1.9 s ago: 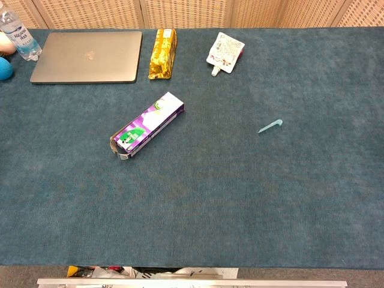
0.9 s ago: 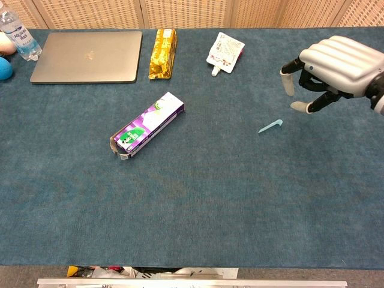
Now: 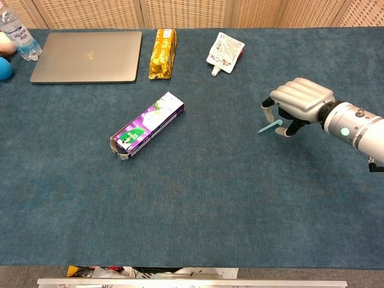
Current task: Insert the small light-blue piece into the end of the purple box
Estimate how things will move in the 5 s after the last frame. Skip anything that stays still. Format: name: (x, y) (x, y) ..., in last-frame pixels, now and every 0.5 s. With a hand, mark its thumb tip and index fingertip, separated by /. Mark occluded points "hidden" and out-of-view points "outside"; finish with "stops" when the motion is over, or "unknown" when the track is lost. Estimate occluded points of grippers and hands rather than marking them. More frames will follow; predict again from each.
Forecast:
light-blue paper strip: (271, 125) (271, 125) (270, 125) (269, 126) (270, 126) (244, 116) (184, 107) (157, 104) (152, 101) (156, 102) (159, 104)
five-fingered robot hand: (276, 130)/(272, 122) (266, 131)/(262, 124) (263, 130)/(260, 127) (262, 131)/(260, 128) (263, 131)/(263, 128) (236, 119)/(236, 116) (177, 104)/(178, 101) (152, 100)/(152, 97) (148, 96)/(148, 92) (151, 96)/(153, 94) (155, 100)/(156, 97)

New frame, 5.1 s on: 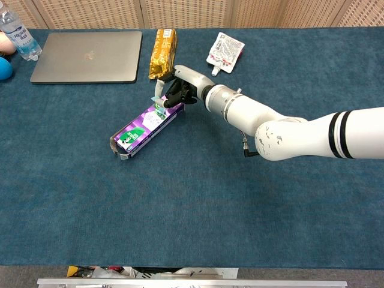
five-fingered robot hand: (156, 101)/(157, 98) (158, 100)/(161, 97) (158, 98)/(160, 93) (155, 95)/(157, 89) (153, 98)/(154, 89) (151, 102)/(151, 81) (154, 94)/(157, 56) (173, 74)/(161, 56) (190, 82)/(172, 94) (190, 84)/(175, 101) (184, 91)/(172, 107)

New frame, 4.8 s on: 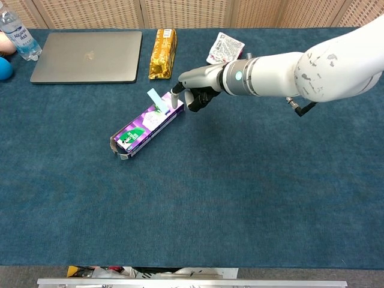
five-fingered robot hand: (187, 92)/(175, 107) (180, 91)/(167, 105) (180, 95)/(168, 110) (178, 96)/(165, 112) (179, 98)/(166, 114) (180, 99)/(167, 115) (182, 99)/(169, 115) (182, 97)/(170, 113) (179, 96)/(166, 111) (177, 96)/(163, 112) (175, 98)/(162, 114)

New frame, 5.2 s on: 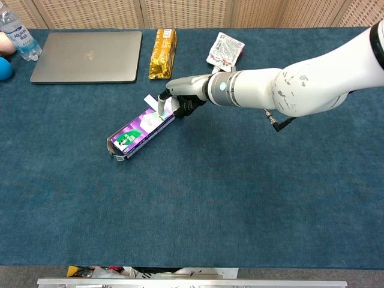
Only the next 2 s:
five-fingered robot hand: (174, 98)/(161, 115) (177, 100)/(164, 116) (177, 101)/(164, 117) (179, 101)/(167, 119) (195, 78)/(178, 94)

